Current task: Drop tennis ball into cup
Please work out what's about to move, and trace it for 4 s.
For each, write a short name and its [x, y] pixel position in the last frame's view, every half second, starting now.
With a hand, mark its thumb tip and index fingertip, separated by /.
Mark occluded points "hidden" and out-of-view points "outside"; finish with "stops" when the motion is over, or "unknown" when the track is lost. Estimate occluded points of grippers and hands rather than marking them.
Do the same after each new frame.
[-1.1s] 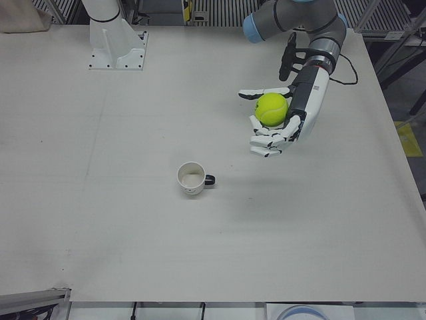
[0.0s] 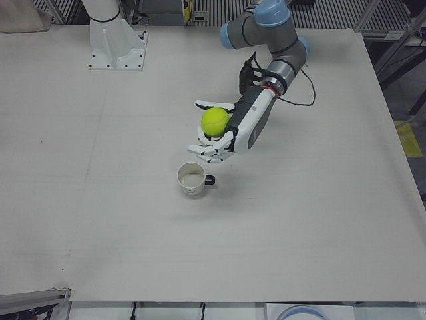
yellow tennis ball: [216, 122] [174, 150] [169, 161] [176, 168] [185, 176] [187, 180] [188, 183] stops
five-fingered robot hand: [196, 103]/[188, 149] [162, 128]/[146, 175] [160, 138]/[143, 184] [166, 141]/[151, 188] [173, 141]/[160, 191] [177, 135]/[166, 191] [181, 127]/[172, 191] [206, 121]/[206, 193] [234, 116]/[244, 197]

